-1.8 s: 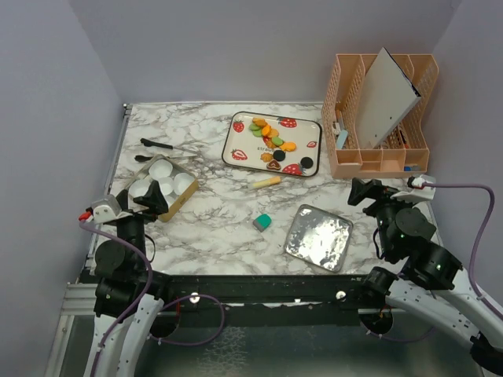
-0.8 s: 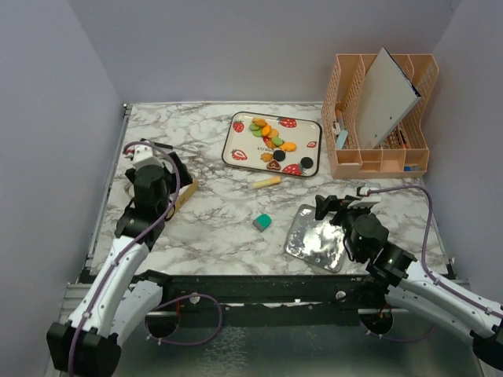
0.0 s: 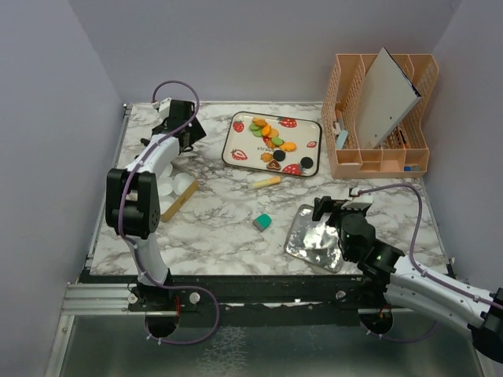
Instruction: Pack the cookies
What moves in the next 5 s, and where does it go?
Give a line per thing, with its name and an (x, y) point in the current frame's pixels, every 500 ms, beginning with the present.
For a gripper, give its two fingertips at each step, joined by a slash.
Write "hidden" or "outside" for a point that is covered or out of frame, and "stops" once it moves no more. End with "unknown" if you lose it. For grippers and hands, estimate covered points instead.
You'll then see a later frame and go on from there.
black-tipped metal tongs: (167, 151) (167, 151) (171, 145) (181, 131) (192, 117) (220, 137) (240, 160) (264, 179) (279, 189) (286, 193) (293, 196)
robot's left gripper: (175, 147)/(196, 135) (182, 150)/(196, 141) (186, 149)/(191, 145) (198, 141)/(198, 141) (202, 127)/(202, 127) (237, 155)/(237, 155) (245, 181)/(245, 181) (267, 208)/(267, 208) (277, 217)/(277, 217) (269, 209)/(277, 215) (236, 190)/(259, 194)
robot's right gripper: (316, 198)/(344, 199) (314, 200)/(342, 201) (313, 200)/(341, 201) (313, 200)/(341, 201) (313, 198)/(341, 199) (304, 196)/(331, 194) (290, 192)/(313, 190) (279, 185)/(297, 188) (281, 181)/(292, 184) (287, 185)/(290, 187) (296, 188)/(300, 190)

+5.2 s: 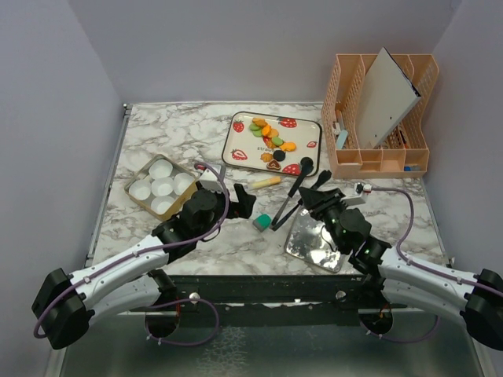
black-tipped metal tongs: (296, 196) (292, 196) (292, 196) (292, 196) (292, 196) (292, 196) (289, 196) (274, 184) (262, 169) (262, 159) (265, 158)
robot's left gripper: (230, 193)/(255, 196) (254, 196)/(275, 205) (272, 197)/(292, 208) (281, 200)/(296, 207) (285, 201)/(296, 206) (287, 202)/(295, 206) (285, 204)/(291, 207) (266, 195)/(273, 197) (248, 177)/(255, 178) (250, 173)/(259, 175) (256, 168)/(266, 171)
robot's right gripper: (301, 188)/(304, 191) (298, 189)/(301, 192) (298, 186)/(299, 189) (299, 186)/(300, 189) (299, 186)/(300, 190) (298, 187)/(299, 191) (298, 187)/(300, 195) (307, 185)/(316, 195) (318, 183)/(341, 192) (327, 190)/(351, 200) (329, 190)/(353, 202)

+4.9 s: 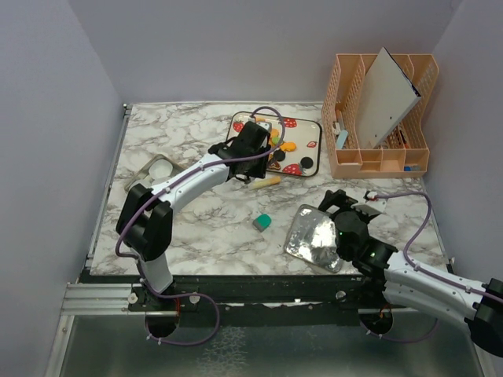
black-tipped metal tongs: (263, 159) (270, 155) (270, 157) (271, 159) (272, 161) (270, 161) (268, 170) (278, 188) (289, 199) (296, 204) (298, 207)
robot's left gripper: (254, 170)/(264, 173) (261, 163)/(272, 165) (261, 166)/(271, 169) (261, 166)/(271, 169) (261, 168)/(270, 171) (262, 167)/(271, 170) (261, 175)/(270, 178) (269, 195)/(277, 201) (281, 205)/(288, 212) (288, 209)/(294, 216) (291, 208)/(299, 218)
robot's right gripper: (329, 190)/(353, 202) (330, 190)/(353, 202) (329, 190)/(353, 202) (329, 190)/(353, 202) (328, 190)/(353, 202) (327, 190)/(352, 201) (306, 188)/(332, 193) (299, 182)/(317, 191) (303, 186)/(312, 198) (306, 186)/(307, 189) (308, 190)/(308, 194)

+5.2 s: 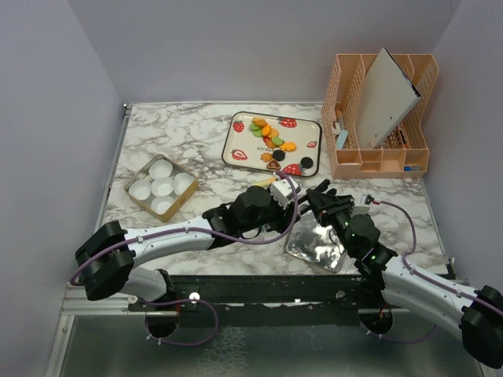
black-tipped metal tongs: (297, 207) (301, 206) (302, 207) (301, 207) (290, 197) (270, 176) (263, 164) (267, 162) (269, 158) stops
robot's left gripper: (290, 206)/(300, 217) (294, 205)/(303, 215) (294, 207)/(304, 217) (297, 210)/(304, 216) (294, 204)/(300, 209) (260, 180)/(267, 182) (258, 170)/(267, 172) (259, 171)/(269, 174) (259, 164)/(271, 168) stops
robot's right gripper: (308, 191)/(308, 195) (310, 191)/(309, 195) (311, 192)/(311, 197) (311, 192)/(311, 198) (311, 189)/(313, 203) (317, 183)/(331, 193) (324, 185)/(346, 191) (328, 189)/(351, 197) (331, 189)/(354, 198) stops

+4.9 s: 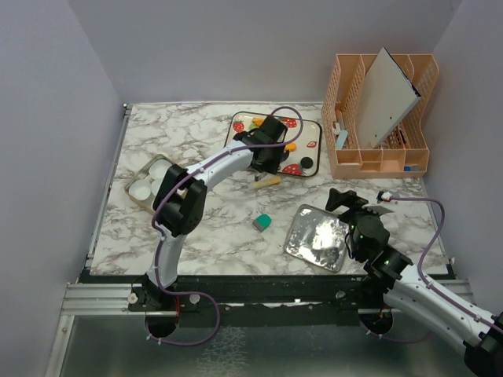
black-tipped metal tongs: (271, 160) (271, 161) (270, 161) (256, 157) (207, 159) (179, 165) (169, 172) (159, 178) (160, 179) (160, 179) (157, 171)
robot's left gripper: (262, 168)/(273, 171) (262, 168)/(273, 172) (261, 170)/(270, 173) (256, 160)/(265, 162) (209, 167)/(218, 168) (166, 180)/(175, 178) (155, 187)/(164, 184) (154, 190)/(163, 187) (159, 191)/(167, 188) (157, 191)/(170, 187) (157, 182)/(167, 178)

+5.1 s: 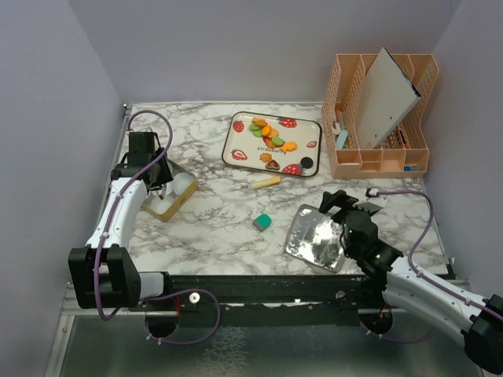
black-tipped metal tongs: (156, 170) (200, 166) (241, 170) (256, 163) (258, 159) (250, 157) (249, 152) stops
robot's left gripper: (159, 180)/(168, 177) (201, 175)/(210, 175) (239, 181)/(249, 183) (249, 172)/(261, 174) (250, 170)/(262, 172) (241, 169)/(252, 171) (242, 166)/(254, 169) (243, 165)/(255, 168) (244, 170)/(254, 172) (244, 162)/(253, 164) (240, 164)/(252, 167)

